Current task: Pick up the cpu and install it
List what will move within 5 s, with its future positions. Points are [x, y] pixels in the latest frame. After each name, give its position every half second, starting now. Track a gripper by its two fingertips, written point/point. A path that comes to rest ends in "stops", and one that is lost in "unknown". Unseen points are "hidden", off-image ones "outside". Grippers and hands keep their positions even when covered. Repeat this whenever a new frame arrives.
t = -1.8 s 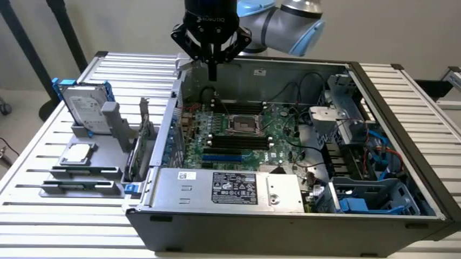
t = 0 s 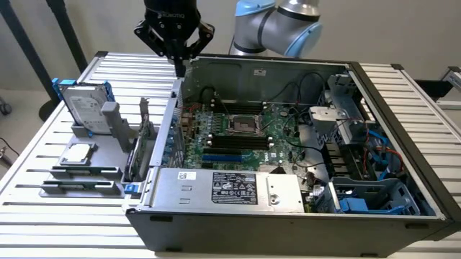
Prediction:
gripper: [182, 75]/[182, 75] [170, 74]/[169, 74] [157, 75]/[157, 75] [144, 75]/[144, 75] [131, 75]/[131, 75] [118, 76]/[118, 76] [106, 76]/[105, 76] [93, 77]/[93, 77] [80, 77]/[80, 77] [69, 78]/[68, 78] [57, 80]/[56, 80]

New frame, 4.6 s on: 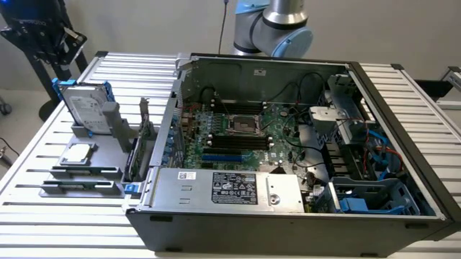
gripper: [66, 79]/[66, 78] [55, 81]/[55, 80] [56, 82]/[56, 82] [57, 82]/[57, 82] [57, 82]/[57, 82] [57, 82]/[57, 82] [59, 82]/[55, 82] [65, 83]/[50, 81] [69, 82]/[43, 80] [68, 86]/[39, 84] [68, 91]/[39, 89]

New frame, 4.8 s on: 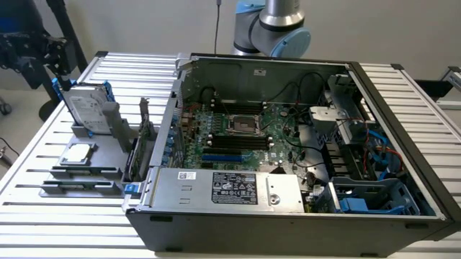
gripper: [68, 89]/[39, 87] [67, 95]/[38, 93] [68, 101]/[38, 100] [69, 106]/[39, 105] [71, 109]/[41, 109] [73, 113]/[44, 113] [75, 117]/[46, 117] [77, 120]/[48, 120] [79, 123]/[51, 123] [80, 126]/[53, 126] [82, 130]/[55, 129]

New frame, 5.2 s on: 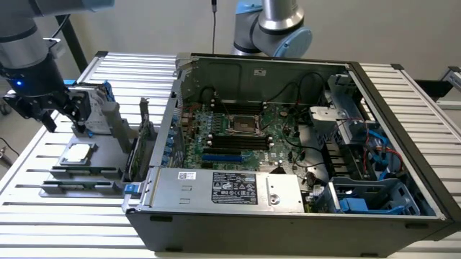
gripper: [82, 131]/[55, 130] [82, 134]/[56, 134] [83, 138]/[57, 138] [84, 142]/[58, 142] [85, 146]/[59, 145] [88, 149]/[62, 148] [89, 150]/[63, 150] stops

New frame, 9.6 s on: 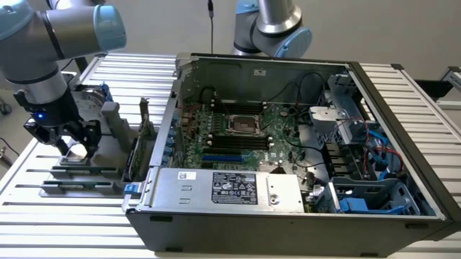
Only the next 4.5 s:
silver square CPU: [77, 153] [77, 153] [77, 153] [77, 153] [77, 153] [77, 153] [78, 153] [77, 151] [74, 147] [71, 140]
gripper: [92, 154]/[67, 153] [92, 154]/[67, 153] [92, 154]/[67, 154] [92, 155]/[67, 154] [92, 154]/[67, 154] [90, 154]/[69, 154] [90, 154]/[70, 154] [90, 153]/[70, 152] [87, 149]/[67, 148] [83, 143]/[62, 142]

